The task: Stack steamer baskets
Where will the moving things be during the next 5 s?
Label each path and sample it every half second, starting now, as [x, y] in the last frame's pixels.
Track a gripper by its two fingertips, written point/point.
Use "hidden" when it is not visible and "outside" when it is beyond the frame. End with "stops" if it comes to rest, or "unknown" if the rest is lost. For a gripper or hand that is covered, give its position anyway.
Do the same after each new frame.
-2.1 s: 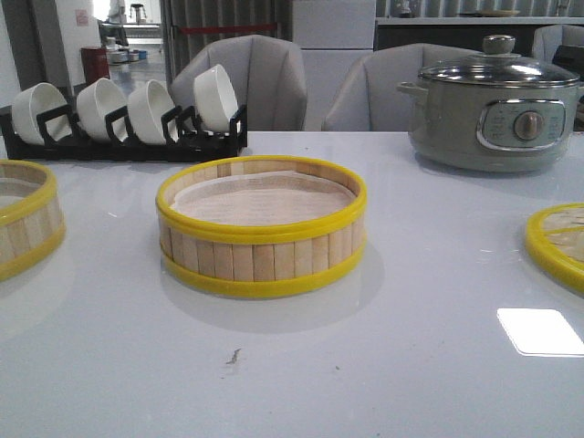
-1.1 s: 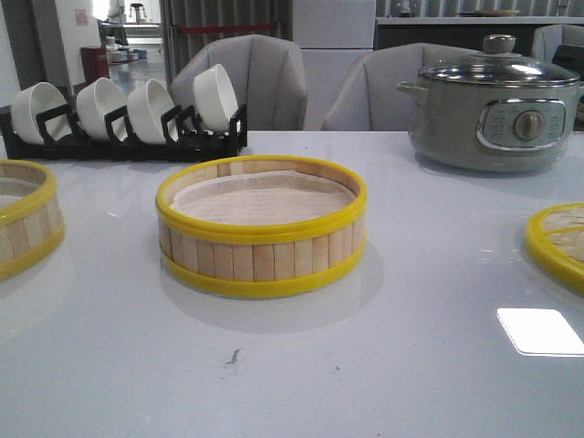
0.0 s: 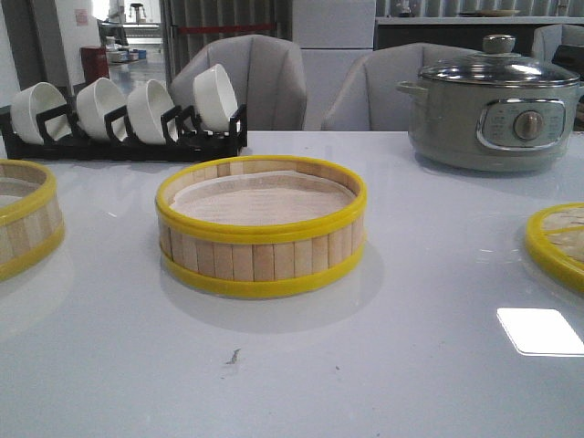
bamboo steamer basket with yellow rims: [22, 219] [22, 219] [22, 219] [22, 219] [58, 210] [133, 191] [209, 173] [253, 164] [258, 168] [258, 169] [260, 175]
left gripper: outside outside [1, 160]/[43, 173] [8, 200]/[61, 216] [64, 205]/[111, 221] [172, 188]/[207, 200] [280, 170]/[304, 179] [342, 162]/[360, 170] [347, 165]/[366, 174] [347, 166]/[367, 174] [344, 155]/[384, 167]

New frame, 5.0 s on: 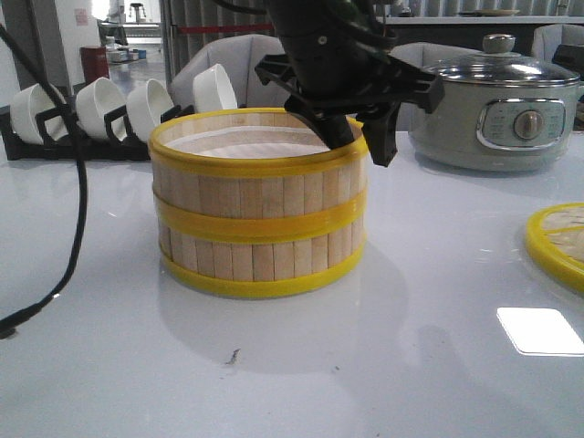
left gripper: [344, 154]/[385, 166] [365, 49]/[395, 54] outside outside outside outside outside outside outside outside outside

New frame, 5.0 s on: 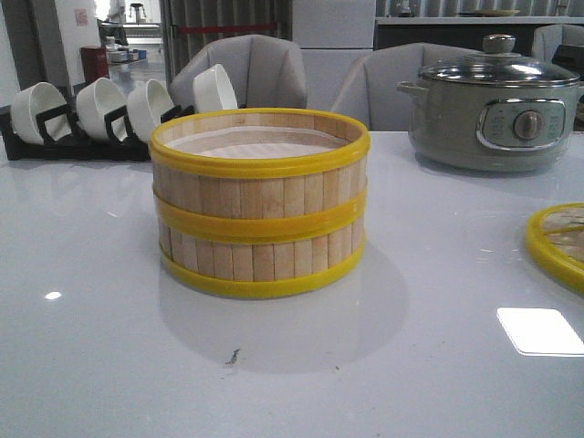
woven steamer lid with yellow rim: [566, 246] [565, 246] [564, 246] [553, 211] [417, 61] [262, 103] [252, 120] [260, 126] stops
right gripper: outside outside outside [582, 170]/[582, 172] [418, 26]/[439, 26] [254, 64]/[280, 64] [241, 83]/[267, 81] [247, 90]/[272, 88] [256, 67]/[286, 65] [268, 36]/[305, 34] outside

